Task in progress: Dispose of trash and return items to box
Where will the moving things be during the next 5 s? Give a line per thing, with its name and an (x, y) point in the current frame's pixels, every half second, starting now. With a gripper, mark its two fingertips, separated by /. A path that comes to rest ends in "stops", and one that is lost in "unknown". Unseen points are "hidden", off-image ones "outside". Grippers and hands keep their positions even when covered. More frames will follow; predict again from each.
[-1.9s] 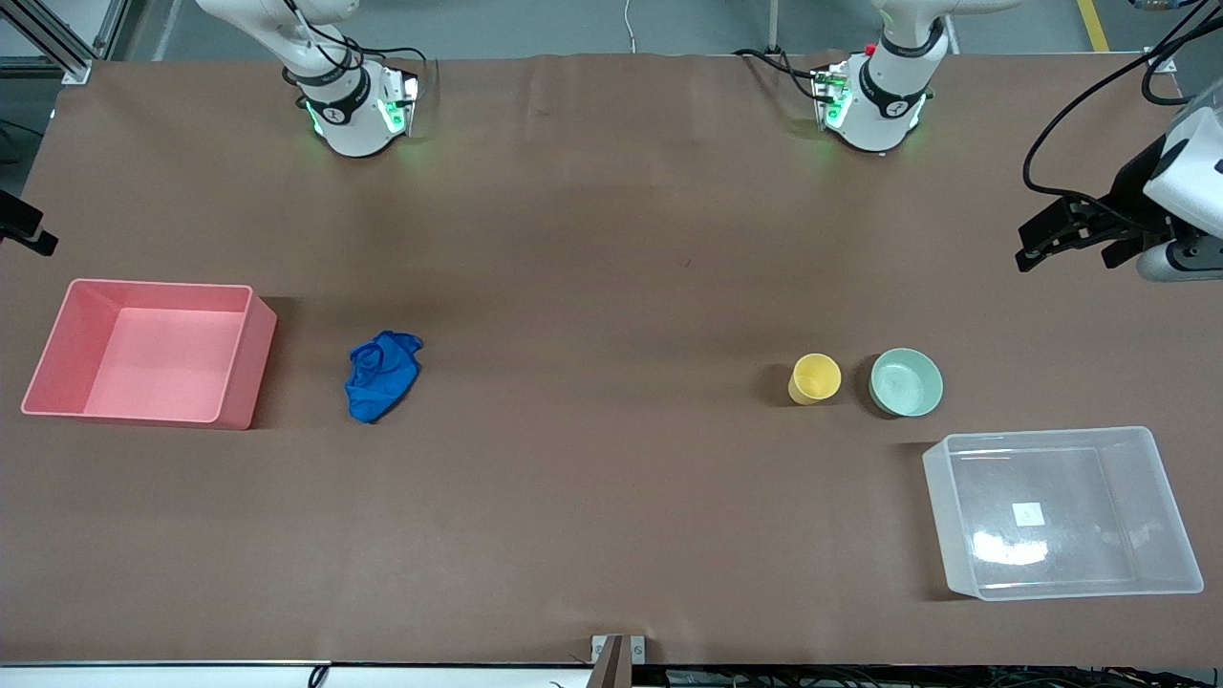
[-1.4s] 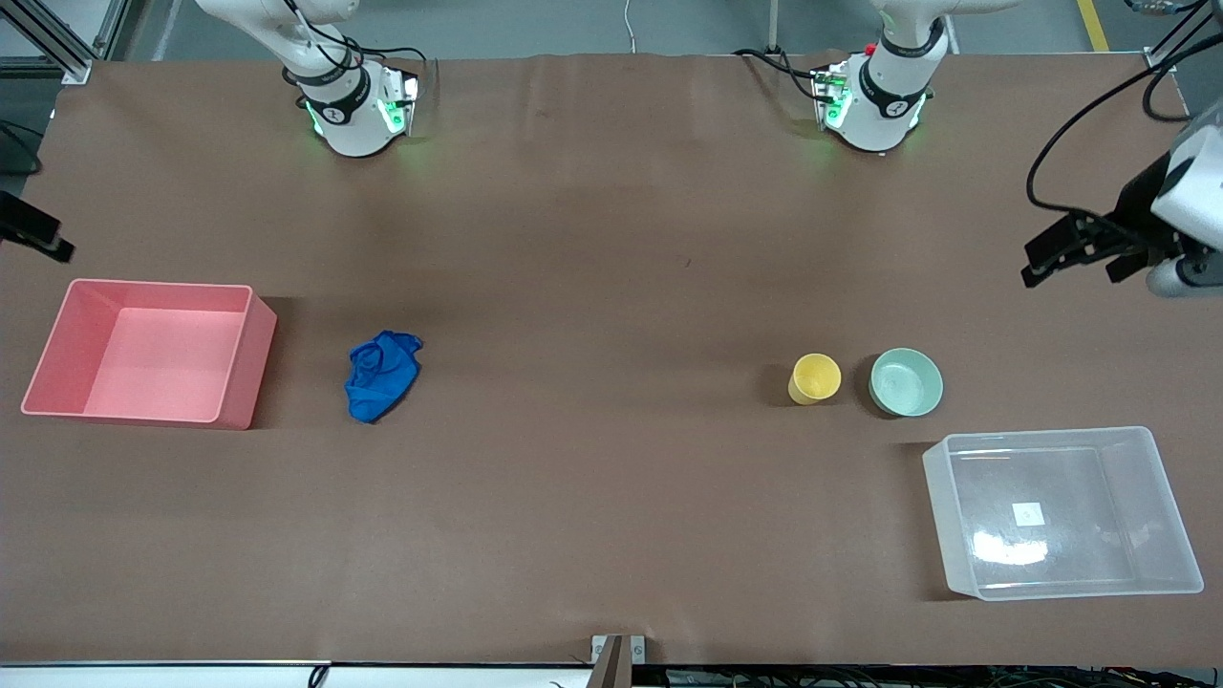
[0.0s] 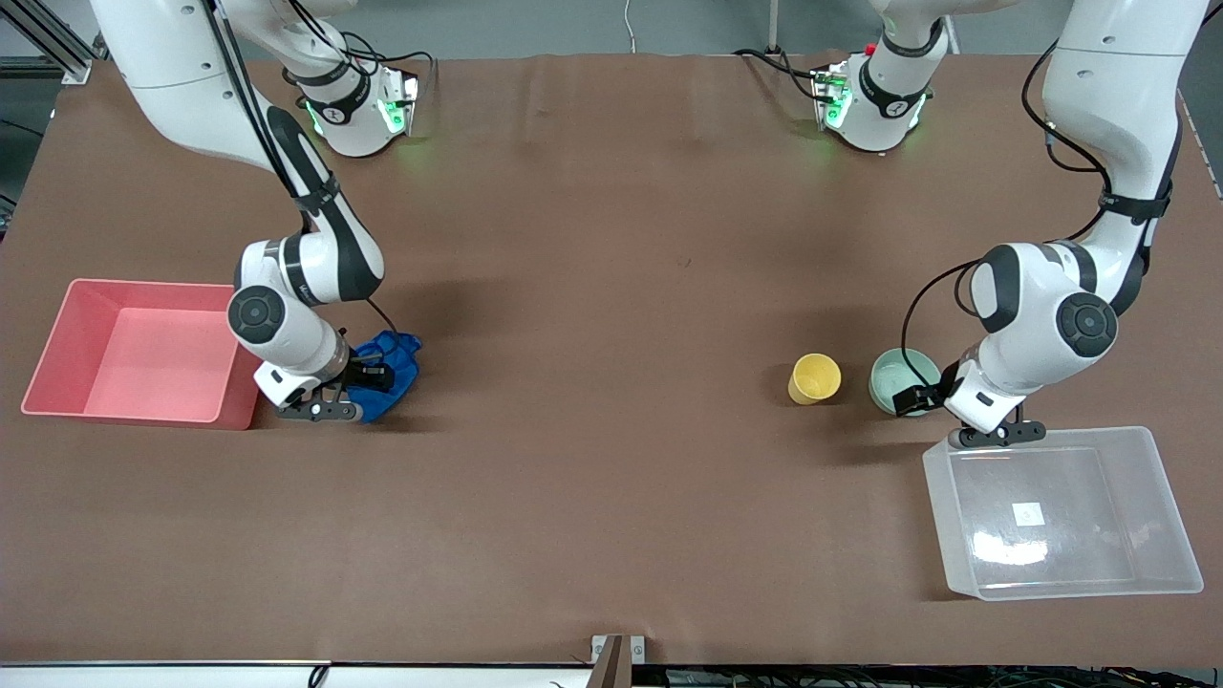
blue crumpled cloth: (384, 375) (380, 375) (318, 360) (179, 333) (175, 345) (188, 352) stops
green bowl: (906, 382) (906, 382) (903, 382) (900, 386) (952, 401) (1016, 448) (1037, 497) (1026, 512) (1011, 514) stops
robot's left gripper: (898, 413)/(947, 408) (904, 408)/(951, 404) (895, 391)/(931, 388) (912, 392)/(915, 392) (954, 404)/(956, 404) (1057, 455)/(1060, 455) (1071, 512)/(1073, 512) (1040, 520)/(1050, 520) (1051, 520)/(1101, 521) (963, 426)/(1016, 436) (860, 371)/(906, 380)
robot's right gripper: (344, 385)/(384, 386) (366, 388)/(373, 388) (319, 375)/(327, 376) (144, 348)/(151, 348) (144, 360)/(151, 359) (161, 359)/(184, 356) (83, 351)/(140, 355) outside/(48, 277) outside/(39, 221) outside/(37, 224) outside/(35, 224)

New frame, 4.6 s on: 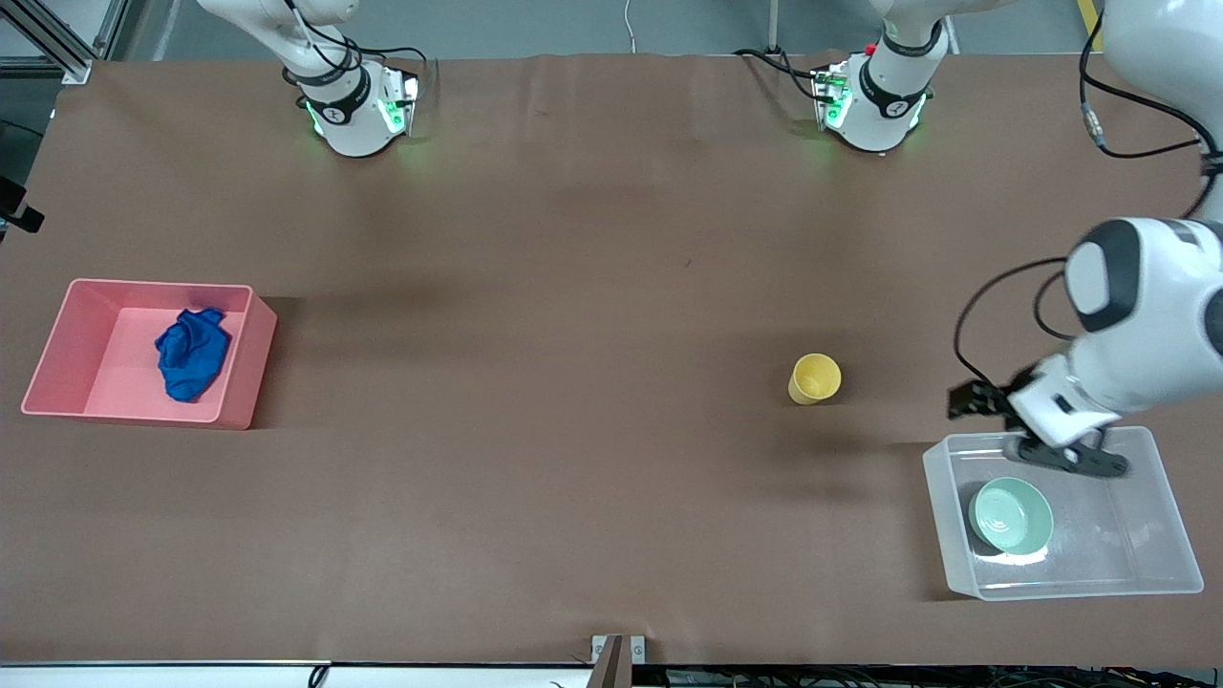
yellow cup: (814, 378) (814, 378) (814, 378) (808, 380) (881, 419) (981, 471) (1041, 509) (1024, 515) stops
robot's left gripper: (946, 412)/(998, 423) (850, 369)/(895, 377) (808, 373)/(847, 383) (813, 386)/(820, 387) (877, 420)/(879, 421) (1031, 487)/(1033, 487) (1053, 524)/(1056, 524) (1035, 525)/(1042, 526) (1047, 516)/(1097, 525) (1022, 432)/(1096, 445) (1023, 343)/(1104, 357)

